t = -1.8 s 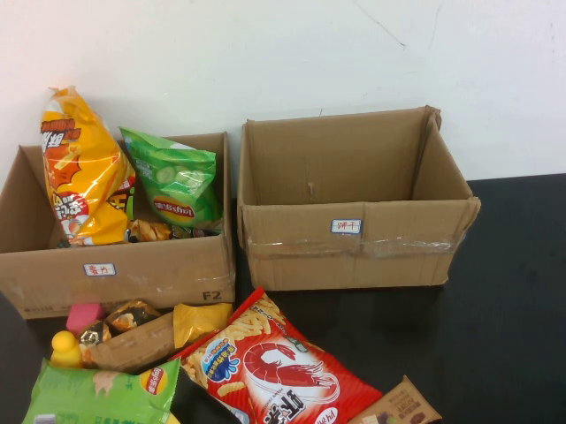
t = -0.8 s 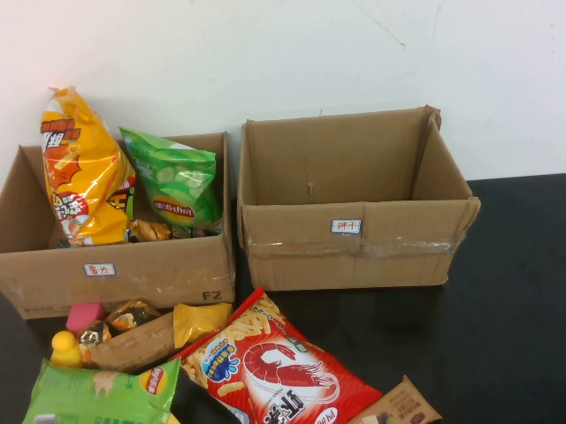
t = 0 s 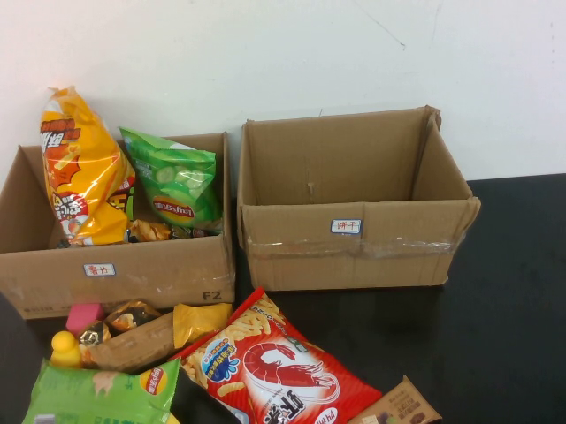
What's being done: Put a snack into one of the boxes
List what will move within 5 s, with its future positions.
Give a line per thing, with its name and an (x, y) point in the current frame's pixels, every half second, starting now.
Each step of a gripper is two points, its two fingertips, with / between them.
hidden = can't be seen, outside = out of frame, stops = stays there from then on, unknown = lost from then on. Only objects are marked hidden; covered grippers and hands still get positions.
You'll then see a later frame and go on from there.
light green Lay's chip bag: (99, 406) (99, 406) (99, 406) (99, 406) (99, 406) (93, 406) (96, 351) (102, 282) (107, 213) (86, 189) (58, 176)
robot's left gripper: outside outside (11, 351)/(16, 357) (101, 300)/(149, 343) (150, 309)/(191, 350) (133, 316)/(175, 352) (133, 324)/(157, 341) (142, 292)/(143, 292) (114, 142)/(115, 142) outside outside

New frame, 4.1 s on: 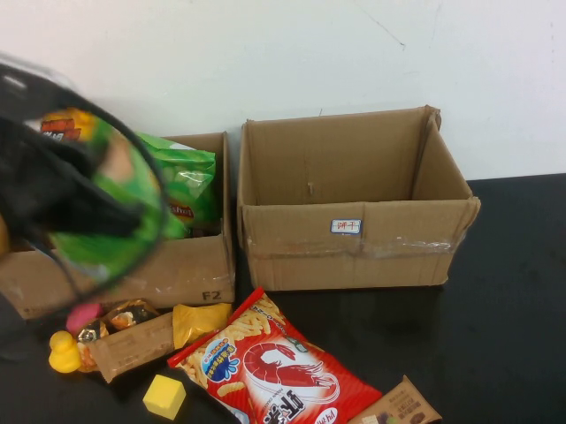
light green Lay's chip bag: (108, 199) (80, 186) (53, 174) (33, 178) (48, 218) (40, 220) stops
small black and orange snack packet: (96, 344) (96, 344) (96, 344) (96, 344) (93, 349) (96, 365) stops
cardboard box marked F2: (113, 228) (113, 228) (113, 228) (113, 228) (106, 229) (95, 231) stops
large orange chip bag: (85, 175) (87, 175) (89, 174) stops
long brown snack packet: (137, 345) (137, 345) (137, 345) (137, 345) (136, 350) (139, 367) stops
robot's left gripper: (79, 91)/(80, 91) outside outside (11, 56)/(11, 56) (55, 138)/(58, 136) outside/(47, 78) outside (78, 276)/(78, 276) (54, 329)/(98, 336) (80, 297)/(112, 309) (93, 314)/(113, 320)

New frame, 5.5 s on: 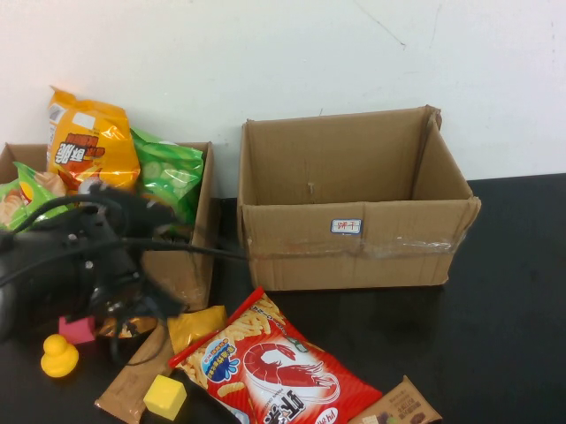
robot's left gripper: (116, 248)/(123, 251) (299, 101)/(305, 103) (271, 101)/(313, 110) (274, 50)/(274, 50) (226, 72)/(226, 72) (105, 168)/(105, 168) outside outside outside stops

